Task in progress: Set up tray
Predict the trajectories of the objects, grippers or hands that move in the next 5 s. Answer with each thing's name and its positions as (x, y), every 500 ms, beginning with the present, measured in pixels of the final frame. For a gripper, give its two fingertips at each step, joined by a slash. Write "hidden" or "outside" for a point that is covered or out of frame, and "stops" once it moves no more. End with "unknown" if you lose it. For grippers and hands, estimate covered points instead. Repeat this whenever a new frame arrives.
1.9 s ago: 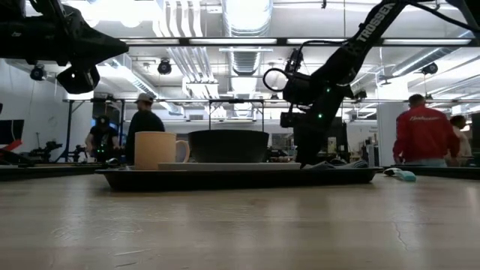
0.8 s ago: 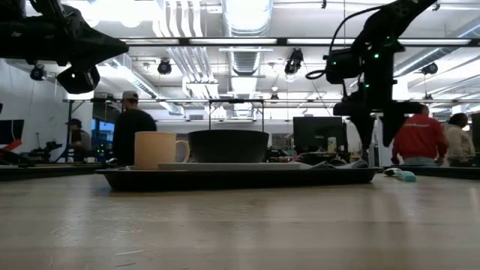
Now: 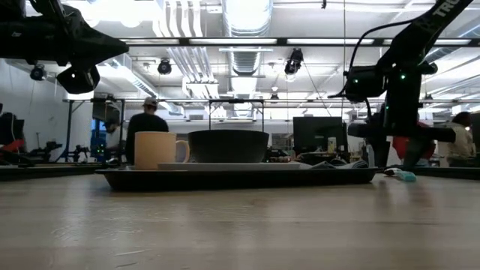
teal-handled utensil: (400, 175) (400, 175) (405, 175) (394, 163) (352, 138) (325, 144) (318, 158) hidden hidden hidden hidden
robot's right gripper: (384, 173)/(405, 174) (395, 181)/(409, 181) (400, 181)/(403, 181) (387, 166)/(390, 167) (346, 137)/(348, 138) (319, 149)/(321, 149) (316, 160)/(318, 160) (315, 161)/(319, 162) (289, 117)/(298, 125) (321, 25)/(319, 31) (368, 33)/(368, 33)

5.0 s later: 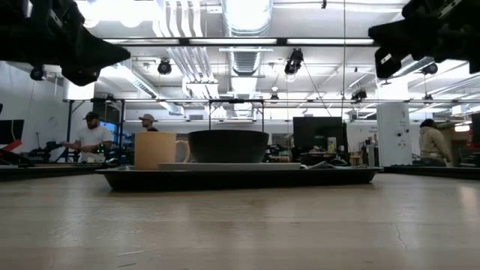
robot's left gripper: (128, 57)/(128, 57) (133, 46)/(134, 41) (164, 35)/(172, 28) (160, 76)/(169, 75) (125, 108)/(137, 110) (103, 140)/(115, 143) (106, 158)/(119, 160) (108, 169)/(122, 170) (117, 171)/(130, 171) (125, 170)/(128, 170) (124, 171)/(126, 170)
robot's right gripper: (368, 33)/(368, 33) (367, 58)/(367, 58) (366, 57)/(366, 57) (366, 58)/(366, 58) (366, 58)/(366, 58) (363, 61)/(363, 61) stops

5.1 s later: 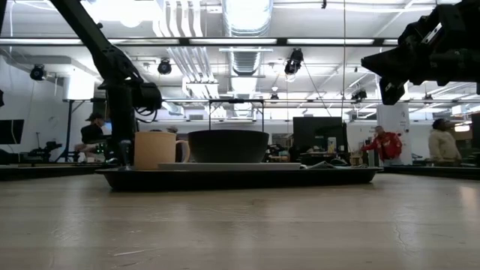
gray-handled spoon: hidden hidden (156, 152) (161, 146) (168, 136) (181, 128) (190, 118) (201, 104) (206, 99) (211, 93) (211, 93)
robot's left gripper: (125, 170)/(126, 170) (129, 154)/(129, 154) (132, 132)/(132, 132) (135, 122)/(135, 121) (139, 113)/(139, 113) (151, 103)/(151, 103) (158, 96)/(158, 96) (166, 87)/(166, 87) (170, 83)/(170, 83) (173, 79)/(173, 79) (173, 78)/(173, 78)
robot's right gripper: (360, 63)/(360, 63) (360, 63)/(360, 63) (360, 63)/(360, 63) (359, 64)/(359, 64) (358, 63)/(358, 63) (351, 52)/(351, 52) (327, 62)/(328, 68) (270, 68)/(274, 74) (226, 82)/(230, 84) (212, 96)/(215, 95) (211, 96)/(214, 94)

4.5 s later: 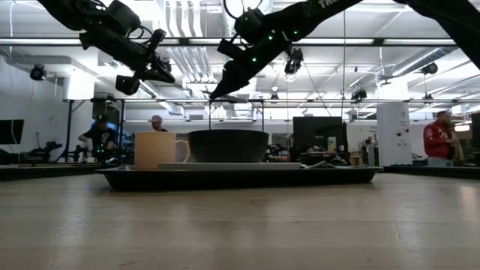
gray-handled spoon: (211, 93) (211, 93) (211, 93) (212, 93) (215, 93) (251, 109) (295, 116) (302, 128) (310, 140) (312, 149) (312, 158)
robot's left gripper: (173, 79)/(173, 79) (173, 78)/(173, 78) (173, 78)/(173, 78) (173, 78)/(173, 78) (172, 79)/(176, 72) (166, 70)/(172, 61) (164, 64)/(169, 55) (171, 33)/(173, 23) (140, 28)/(140, 27) (129, 53)/(129, 53) (124, 60)/(124, 60)
robot's right gripper: (212, 96)/(215, 95) (211, 96)/(214, 94) (217, 100)/(218, 99) (217, 99)/(217, 99) (222, 99)/(222, 99) (253, 114)/(254, 114) (293, 121)/(294, 122) (300, 147)/(301, 147) (302, 147)/(303, 147) (305, 151)/(306, 151) (304, 166)/(306, 167)

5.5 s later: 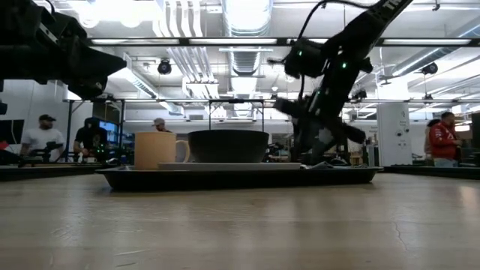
robot's right gripper: (295, 156)/(309, 161) (311, 117)/(318, 122) (309, 139)/(311, 140) (297, 151)/(297, 151) (306, 159)/(302, 157) (302, 163)/(296, 160) (302, 166)/(297, 164) (300, 170)/(296, 168) (298, 145)/(300, 146) (297, 153)/(306, 160) (299, 167)/(309, 174)

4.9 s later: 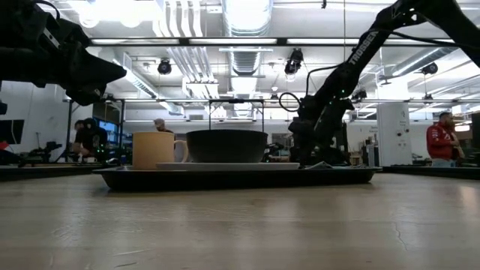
black tray: (237, 178) (239, 179) (249, 183) (252, 188) stops
orange mug: (157, 151) (156, 151) (151, 150) (145, 149) stops
dark bowl: (227, 146) (229, 146) (240, 143) (247, 140) stops
white plate: (227, 167) (230, 167) (241, 168) (248, 168) (252, 170) stops
gray cloth napkin: (329, 167) (333, 167) (354, 167) (376, 168) (387, 169) stops
robot's right gripper: (299, 167)/(309, 174) (302, 171)/(305, 173) (309, 172)/(311, 173) (321, 168)/(322, 169) (319, 151)/(326, 155) (287, 140)/(288, 141) (272, 161)/(270, 160) (265, 163)/(263, 162) (271, 175)/(268, 174) (279, 179)/(278, 178) (277, 175)/(277, 175)

